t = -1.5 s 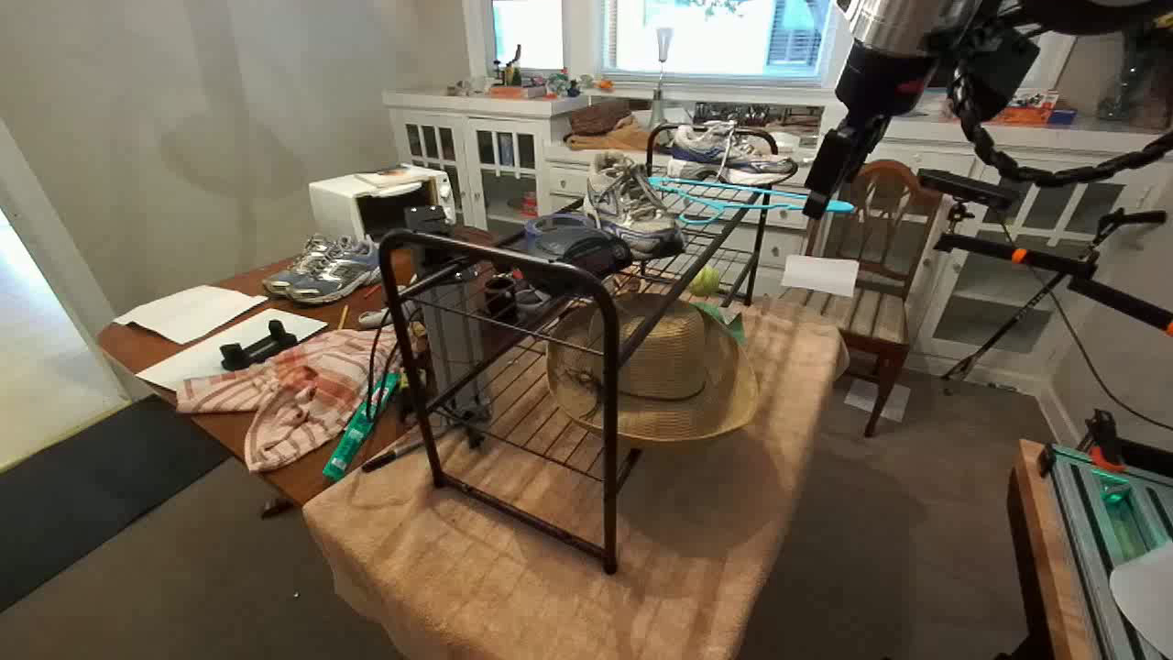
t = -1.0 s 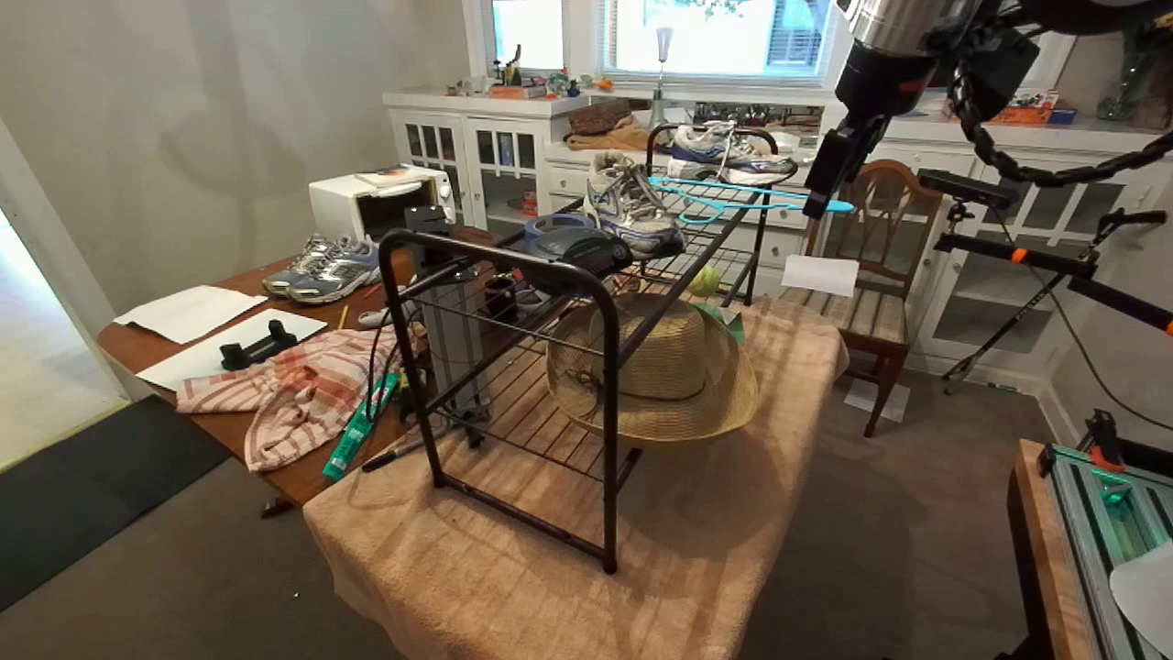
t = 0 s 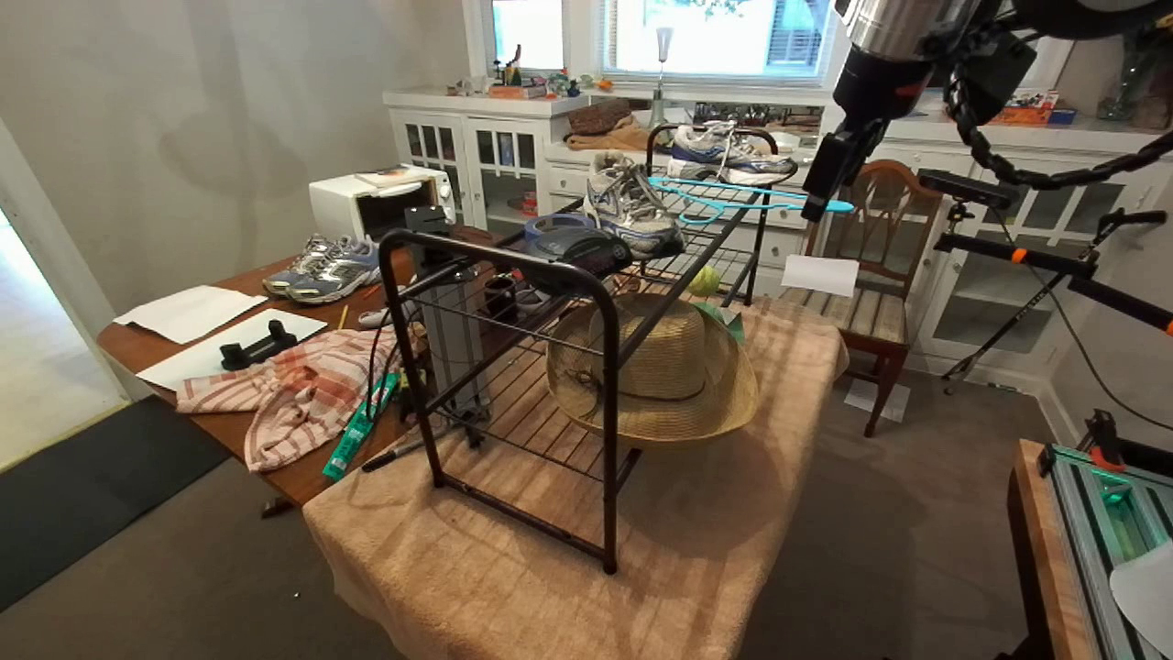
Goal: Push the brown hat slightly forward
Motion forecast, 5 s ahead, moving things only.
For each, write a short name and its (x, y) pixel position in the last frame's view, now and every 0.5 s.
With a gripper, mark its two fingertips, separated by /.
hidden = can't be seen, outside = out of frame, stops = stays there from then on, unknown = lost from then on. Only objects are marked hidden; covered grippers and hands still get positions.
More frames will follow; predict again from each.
gripper: (841, 184)/(810, 218) (812, 238)/(789, 272) (798, 296)/(794, 324) (759, 336)/(758, 344) (713, 340)/(713, 340) (701, 332)/(701, 332) (679, 311)/(679, 311) (690, 356)/(689, 356) (704, 398)/(704, 399) (701, 366)/(701, 367) (687, 337)/(687, 338)

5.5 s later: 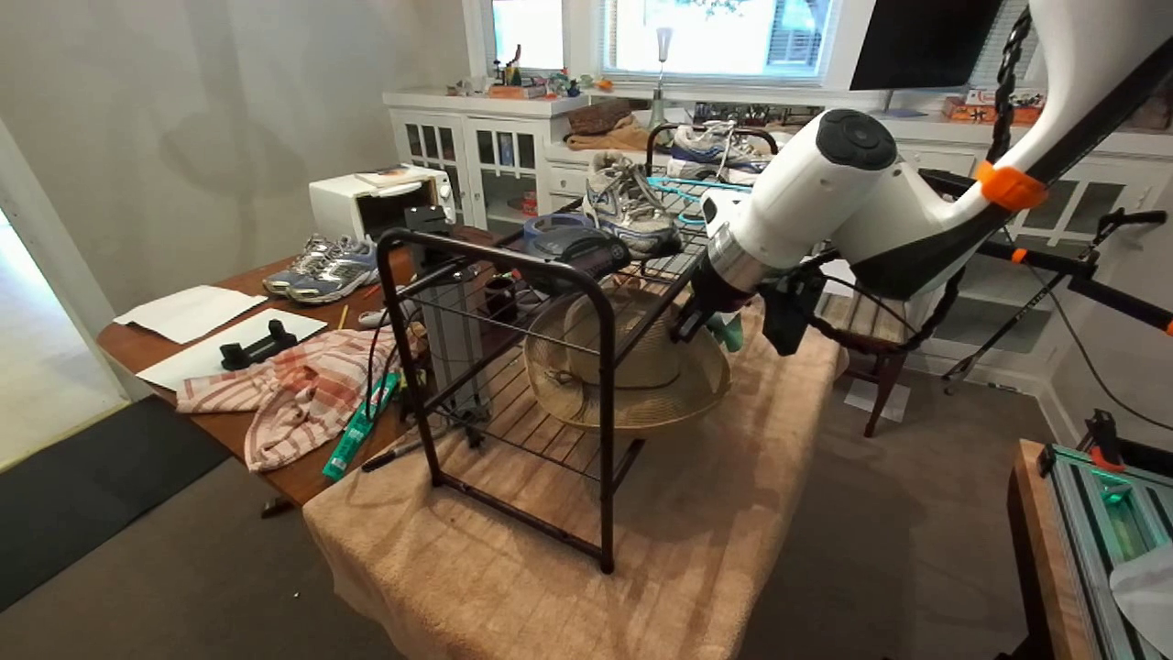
brown straw hat: (627, 358) (624, 358) (616, 358) (609, 359) (604, 360) (600, 361) (593, 361) (586, 361) stops
gripper: (670, 337)/(670, 338) (669, 337)/(669, 337) (658, 329)/(657, 329) (644, 332)/(644, 332) (639, 335)/(638, 335) (633, 347)/(633, 348) (616, 348)/(616, 348) (610, 350)/(610, 350) (625, 338)/(609, 358) (645, 334)/(621, 372) (660, 326)/(641, 367)

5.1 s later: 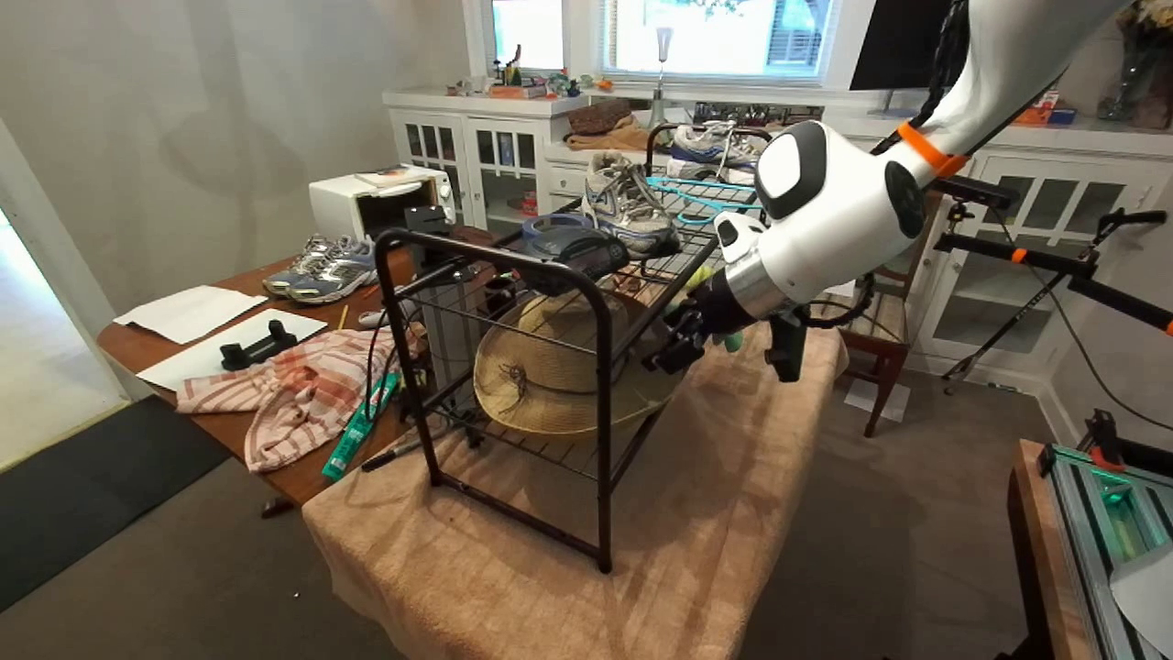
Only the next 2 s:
gripper: (664, 325)/(646, 366) (699, 327)/(687, 367) (788, 361)/(781, 399) (829, 413)/(821, 455) (827, 412)/(819, 453)

